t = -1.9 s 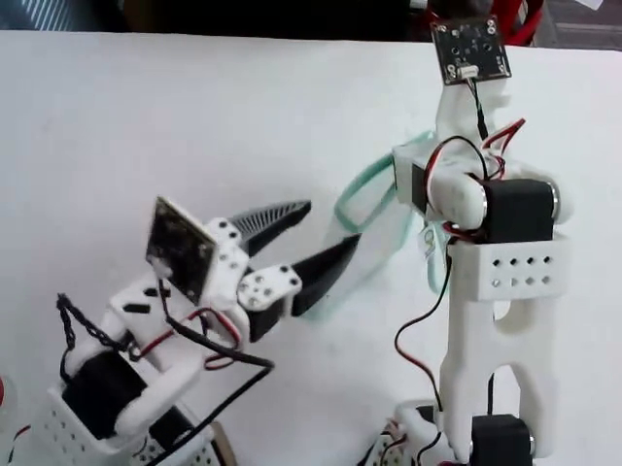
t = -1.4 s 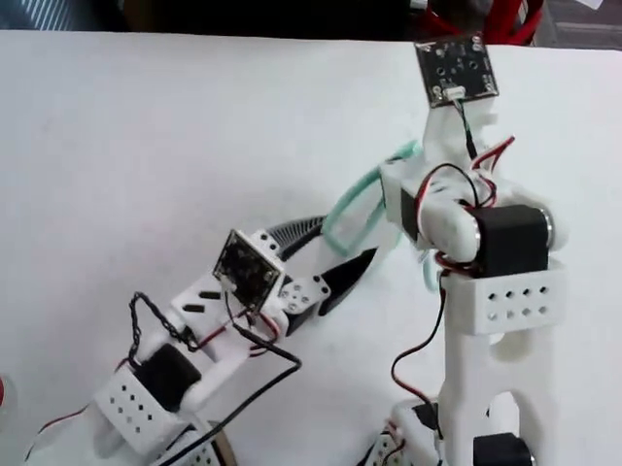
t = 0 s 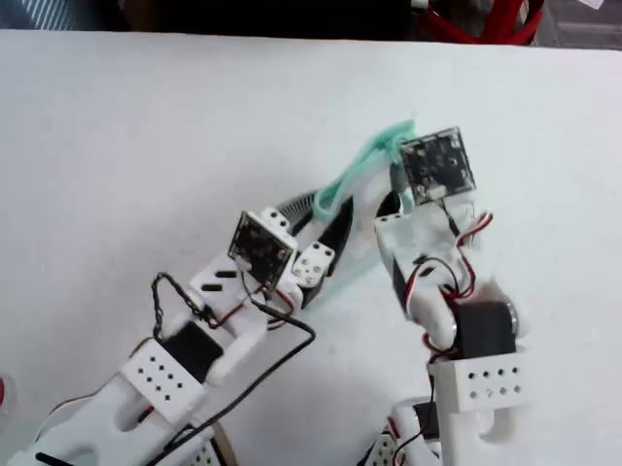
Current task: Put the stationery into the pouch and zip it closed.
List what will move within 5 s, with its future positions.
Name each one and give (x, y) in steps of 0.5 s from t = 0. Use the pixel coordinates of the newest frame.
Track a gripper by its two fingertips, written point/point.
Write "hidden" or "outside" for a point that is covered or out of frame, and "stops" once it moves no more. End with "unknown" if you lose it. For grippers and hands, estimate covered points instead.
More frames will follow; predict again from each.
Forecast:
translucent zip pouch with mint trim: (360, 210) (360, 210) (358, 208) (361, 211) (361, 211) (361, 211) (363, 213) (366, 216) (367, 218) stops
left gripper: (333, 191)/(351, 197) (333, 191)/(352, 197) (331, 190)/(350, 196) (333, 192)/(352, 199) (333, 192)/(351, 198) (333, 193)/(351, 200) (329, 205)/(360, 217) (324, 217)/(370, 234) (323, 224)/(372, 243) (325, 224)/(366, 240) (327, 224)/(359, 237)
right gripper: (395, 191)/(409, 188) (387, 182)/(406, 181) (379, 175)/(397, 172) (374, 203)/(388, 200) (385, 208)/(397, 203) (370, 202)/(400, 196) (383, 199)/(412, 193) (396, 196)/(424, 190) (404, 197)/(430, 191) (403, 204)/(429, 198) (401, 210)/(427, 205)

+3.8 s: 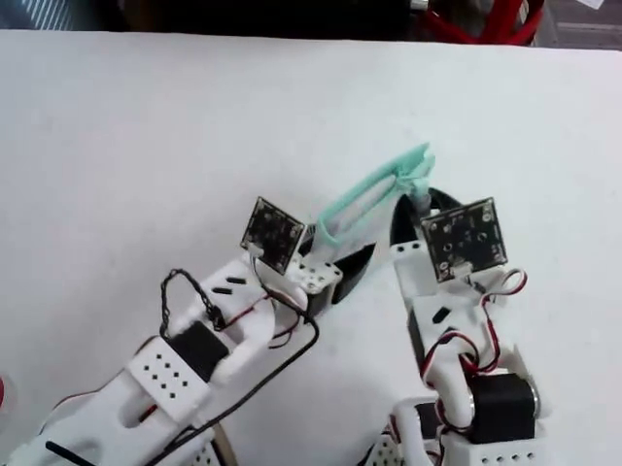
translucent zip pouch with mint trim: (367, 217) (366, 219) (365, 221) (363, 223) (379, 238) (387, 235) (391, 235) (388, 235) (386, 236) (381, 231) (375, 223)
left gripper: (322, 224)/(375, 244) (324, 224)/(368, 241) (326, 224)/(362, 238) (328, 224)/(355, 236) (358, 236)/(377, 254) (365, 233)/(379, 250) (362, 240)/(377, 256) (362, 239)/(377, 256) (363, 237)/(376, 255) (358, 233)/(372, 251) (349, 227)/(365, 244)
right gripper: (404, 194)/(431, 188) (403, 201)/(429, 195) (402, 208)/(428, 202) (400, 215)/(427, 209) (408, 207)/(432, 197) (384, 218)/(410, 204) (423, 204)/(446, 196) (379, 258)/(402, 243) (336, 311)/(357, 289) (340, 295)/(369, 273) (376, 231)/(418, 215)

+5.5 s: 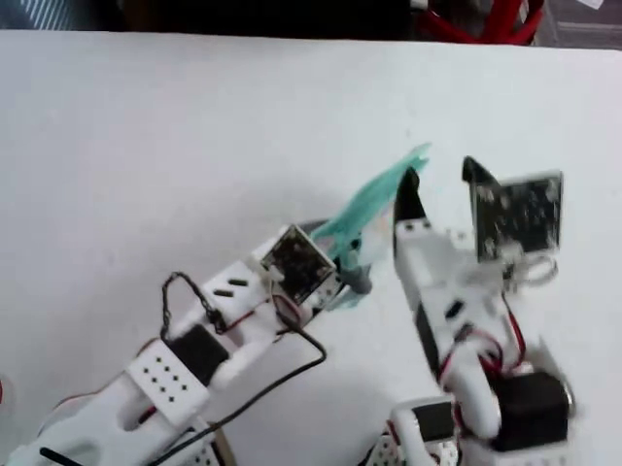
translucent zip pouch with mint trim: (369, 216) (371, 217) (379, 225) (380, 225) (374, 217) (368, 212) (377, 205) (397, 197) (415, 189) (423, 188) (416, 189)
left gripper: (339, 221)/(358, 237) (340, 221)/(360, 238) (342, 223)/(369, 246) (338, 226)/(361, 252) (333, 220)/(357, 247) (330, 217)/(355, 245) (340, 217)/(367, 241) (361, 214)/(389, 237) (385, 210)/(413, 233) (394, 214)/(422, 237) (356, 239)/(394, 269)
right gripper: (411, 168)/(467, 157) (396, 146)/(450, 142) (413, 148)/(456, 148) (416, 164)/(453, 159) (401, 182)/(433, 178) (379, 185)/(406, 181) (399, 171)/(417, 168) (427, 164)/(440, 163) (438, 163)/(450, 162) stops

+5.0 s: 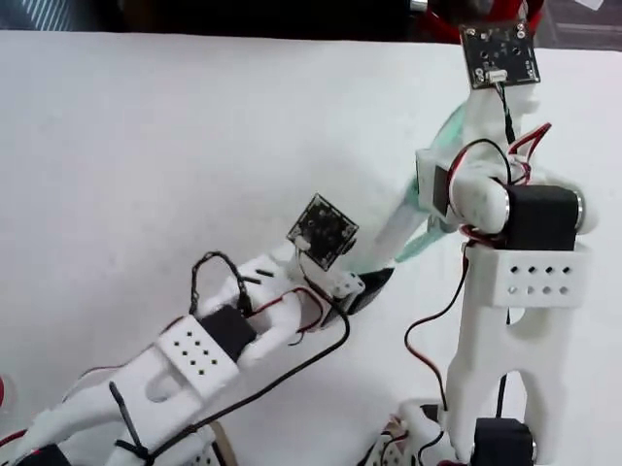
translucent zip pouch with mint trim: (416, 189) (415, 188) (418, 190) (420, 188) (423, 186) (425, 184) (425, 184) (423, 191) (418, 201) (411, 209) (404, 210)
left gripper: (356, 239)/(394, 269) (372, 230)/(405, 252) (383, 225)/(399, 240) (374, 227)/(392, 242) (370, 227)/(387, 242) (370, 226)/(387, 242) (369, 226)/(386, 241) (370, 229)/(387, 244) (370, 231)/(388, 246) (369, 236)/(384, 252) (363, 238)/(377, 254)
right gripper: (443, 164)/(455, 163) (437, 164)/(449, 163) (437, 164)/(449, 163) (438, 166)/(457, 166) (434, 193)/(459, 189) (422, 230)/(447, 220) (405, 229)/(426, 216) (375, 258)/(394, 245) (354, 288)/(372, 276) (342, 306)/(359, 294) (334, 318)/(350, 305)

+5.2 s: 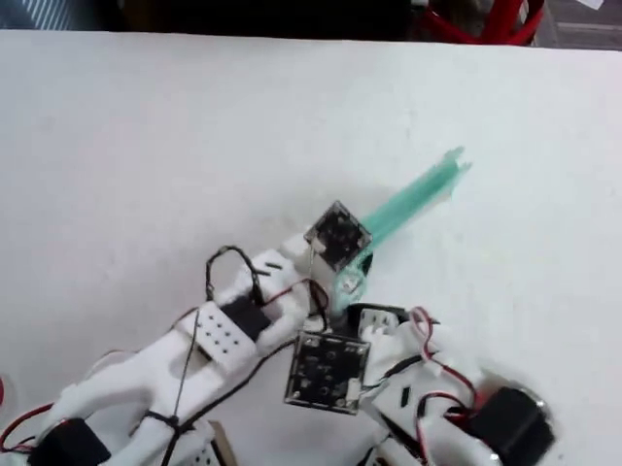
translucent zip pouch with mint trim: (400, 210) (399, 177) (399, 178) (371, 149) (383, 174) (388, 181) (391, 183) (391, 177) (395, 174) (399, 174) (401, 174)
left gripper: (360, 238)/(373, 252) (355, 206)/(370, 219) (353, 207)/(368, 222) (335, 188)/(349, 200) (349, 208)/(363, 220) (354, 211)/(367, 224) (356, 211)/(369, 223) (357, 209)/(369, 222) (339, 204)/(366, 226) (338, 199)/(368, 222) (356, 195)/(375, 209)
right gripper: (332, 320)/(349, 307) (343, 303)/(363, 285) (333, 313)/(352, 293) (396, 257)/(438, 234) (464, 172)/(480, 169) (443, 151)/(453, 152) (399, 146)/(408, 147) (398, 130)/(406, 131) (418, 124)/(427, 125) (432, 127)/(442, 128) (430, 130)/(440, 131)

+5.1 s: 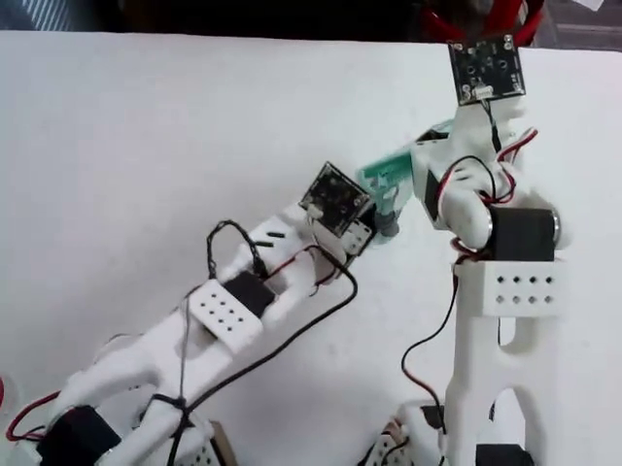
translucent zip pouch with mint trim: (401, 174) (379, 158) (321, 112) (316, 160) (328, 196) (333, 221) stops
left gripper: (360, 194)/(376, 207) (340, 175)/(355, 186) (298, 120)/(313, 128) (314, 153)/(325, 169) (321, 183)/(330, 212) (323, 168)/(355, 224) (220, 125)/(247, 161) (91, 87)/(101, 88) (29, 195)/(38, 196) (101, 196)/(108, 196) (157, 227)/(164, 227)
right gripper: (430, 130)/(440, 132) (431, 141)/(443, 141) (466, 179)/(473, 180) (441, 198)/(449, 199) (434, 200)/(442, 200) (431, 201)/(439, 201) (425, 192)/(433, 192) (416, 181)/(425, 181) (438, 201)/(448, 201) (486, 270)/(497, 269) (432, 244)/(440, 244)

